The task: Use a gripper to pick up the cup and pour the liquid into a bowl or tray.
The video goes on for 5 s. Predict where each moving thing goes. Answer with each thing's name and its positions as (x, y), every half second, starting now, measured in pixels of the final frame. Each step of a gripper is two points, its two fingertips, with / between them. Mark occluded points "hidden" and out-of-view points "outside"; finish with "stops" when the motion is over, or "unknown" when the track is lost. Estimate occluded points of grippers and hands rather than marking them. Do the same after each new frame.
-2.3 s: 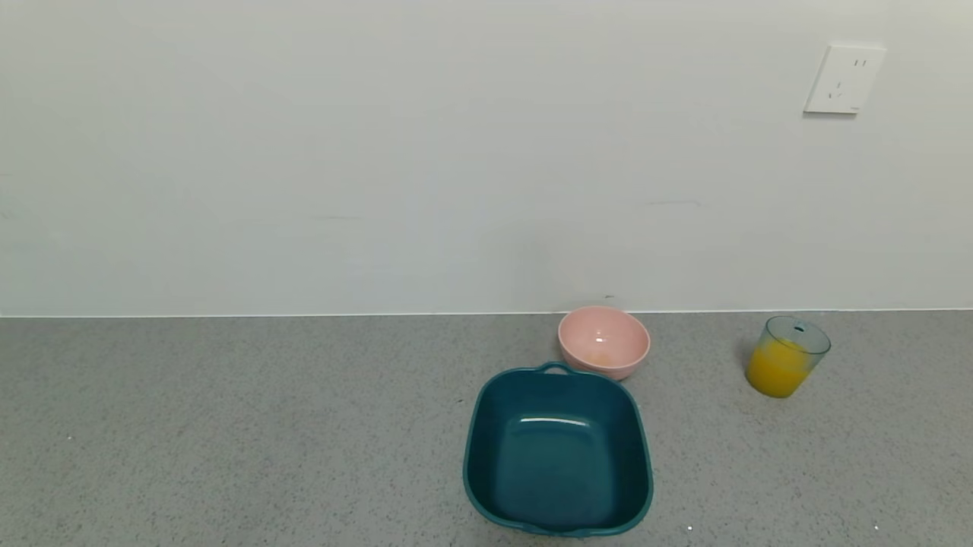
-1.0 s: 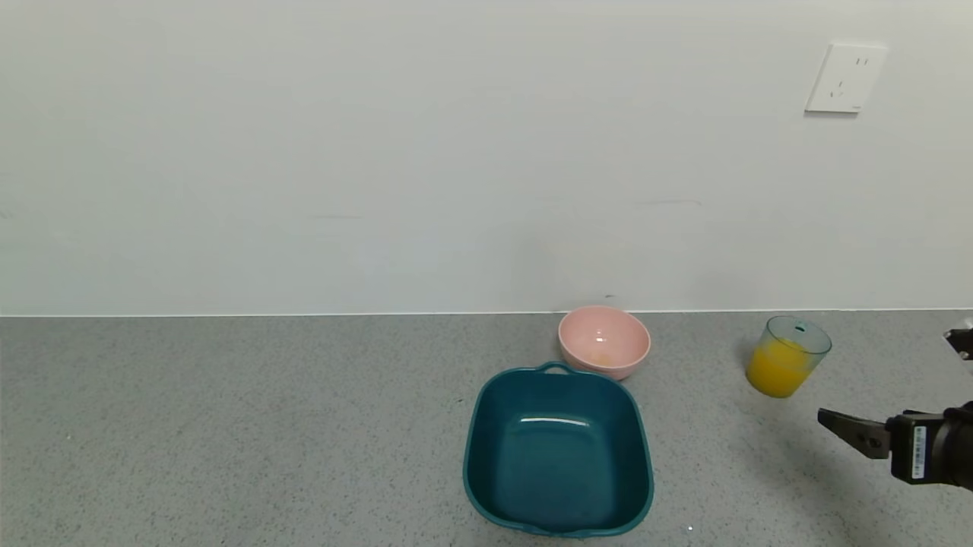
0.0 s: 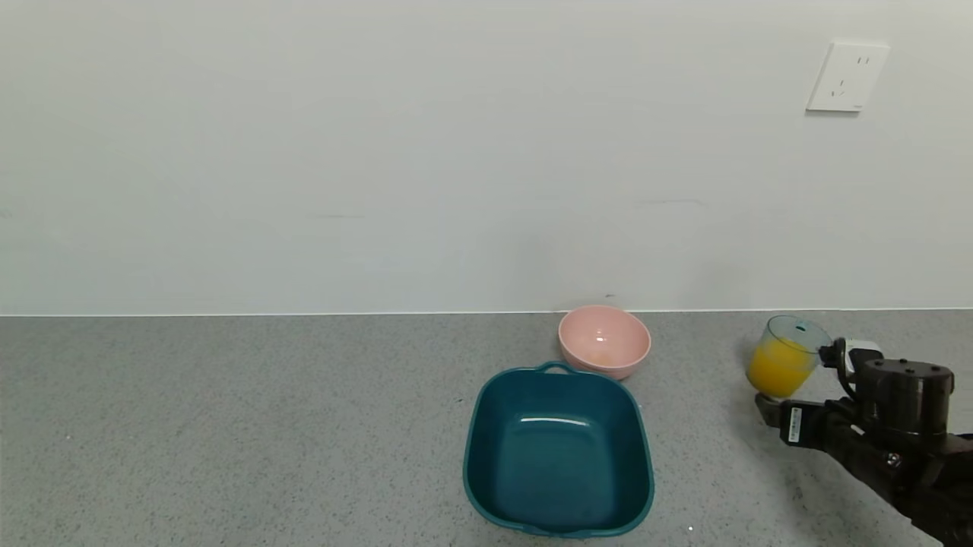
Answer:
robot's right gripper: (766, 400)/(841, 408) (759, 390)/(830, 401) (755, 370)/(823, 382) (752, 359)/(817, 372) (747, 358)/(810, 371) (746, 356)/(809, 369) (748, 347)/(810, 360) (747, 347)/(809, 360) (747, 345)/(808, 358) stops

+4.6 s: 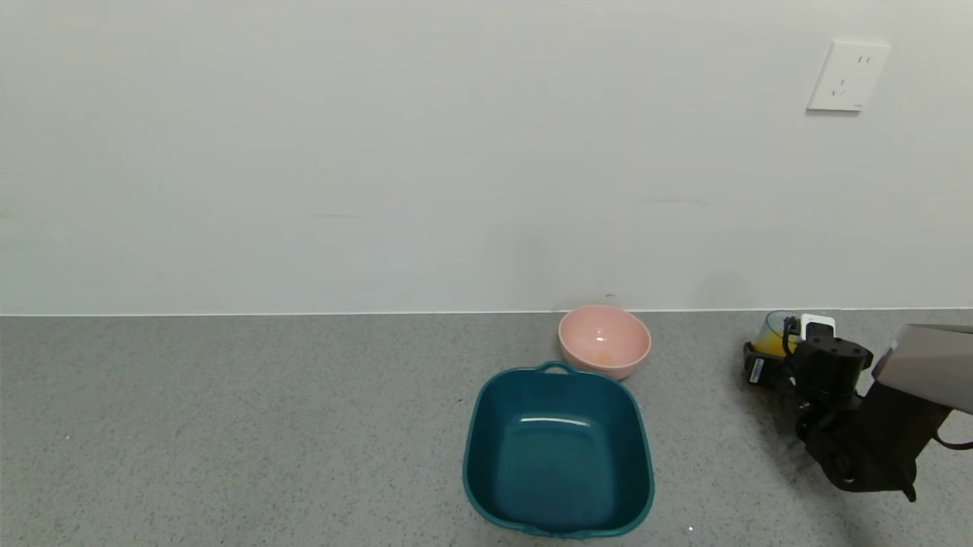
translucent blue cup: (785, 352) (783, 352) (786, 343) (777, 314) (760, 292) (734, 283) (707, 273) (674, 277) (648, 286) (629, 296) (613, 310)
robot's right gripper: (752, 347)/(801, 357) (752, 347)/(801, 356) (755, 340)/(804, 348) (749, 321)/(801, 327) (730, 291)/(784, 292) (703, 274)/(758, 269) (676, 278)/(729, 267) (646, 290)/(697, 275) (621, 303)/(671, 283) (603, 319)/(652, 294) (591, 334)/(637, 304)

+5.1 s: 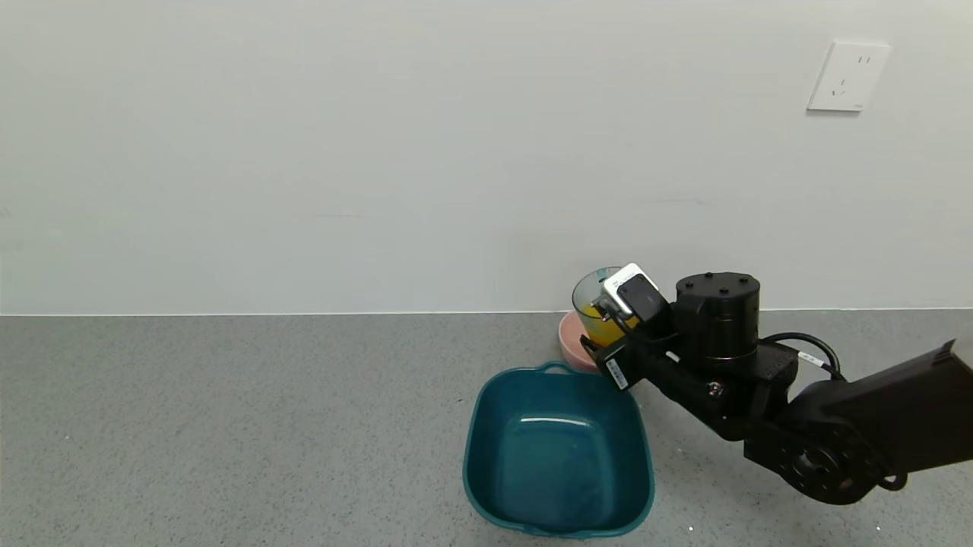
translucent blue cup: (611, 311) (597, 325) (590, 334) (585, 342) (582, 348) (582, 352) (584, 352) (587, 352) (588, 355) stops
robot's right gripper: (590, 338)/(635, 306) (581, 355)/(623, 317) (578, 365)/(617, 323) (577, 373)/(611, 327) (577, 379)/(608, 331) (581, 385)/(607, 333) (587, 381)/(607, 328) (591, 379)/(607, 326) (597, 373)/(611, 319) (600, 377)/(609, 324) (599, 382)/(604, 328)

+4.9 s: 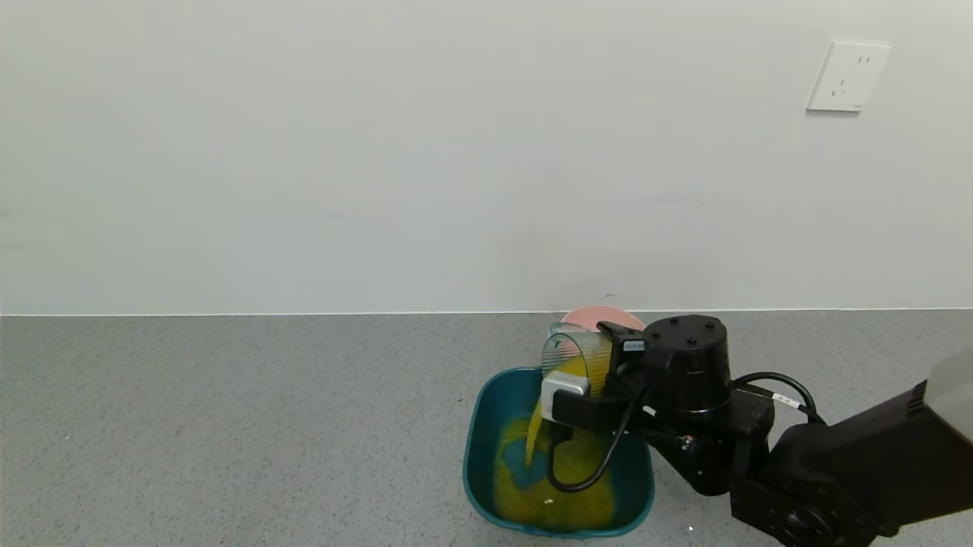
robot's right gripper: (599, 381)/(604, 327) (602, 382)/(603, 328) (606, 373)/(602, 321) (606, 363)/(596, 312) (610, 355)/(592, 308) (611, 351)/(589, 305) (608, 352)/(587, 306) (606, 353)/(585, 308) (606, 353)/(586, 307) (592, 358)/(588, 307) (596, 359)/(618, 309)

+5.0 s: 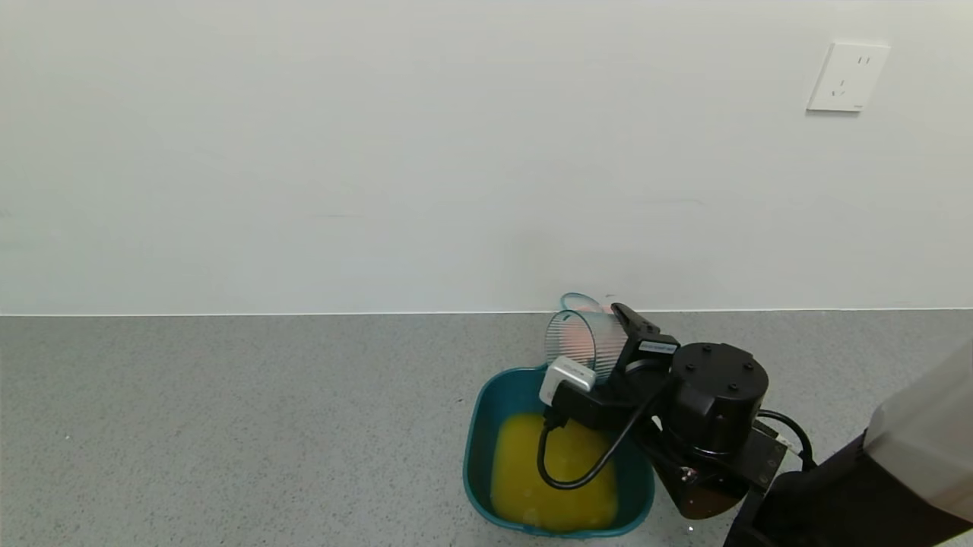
translucent blue cup: (593, 343) (618, 323) (649, 313) (686, 307) (741, 305) (770, 312) (765, 322) (747, 329) (736, 333) (731, 337) (729, 341)
robot's right gripper: (596, 359)/(618, 309) (609, 345)/(654, 307) (614, 330)/(675, 312) (638, 314)/(703, 310) (694, 308)/(760, 311) (740, 316)/(801, 322) (736, 322)/(790, 330) (721, 332)/(770, 338) (712, 331)/(760, 337) (709, 337)/(756, 343) (707, 340)/(754, 346)

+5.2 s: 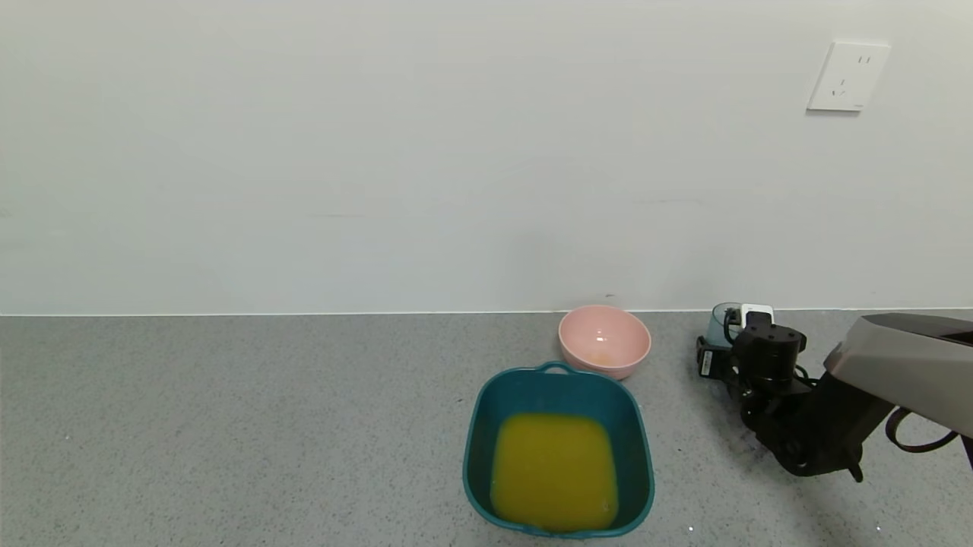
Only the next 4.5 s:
robot's right gripper: (707, 340)/(753, 346) (703, 341)/(756, 348) (703, 348)/(762, 353) (735, 352)/(804, 354) (802, 359)/(887, 357) (964, 417)/outside outside outside outside outside

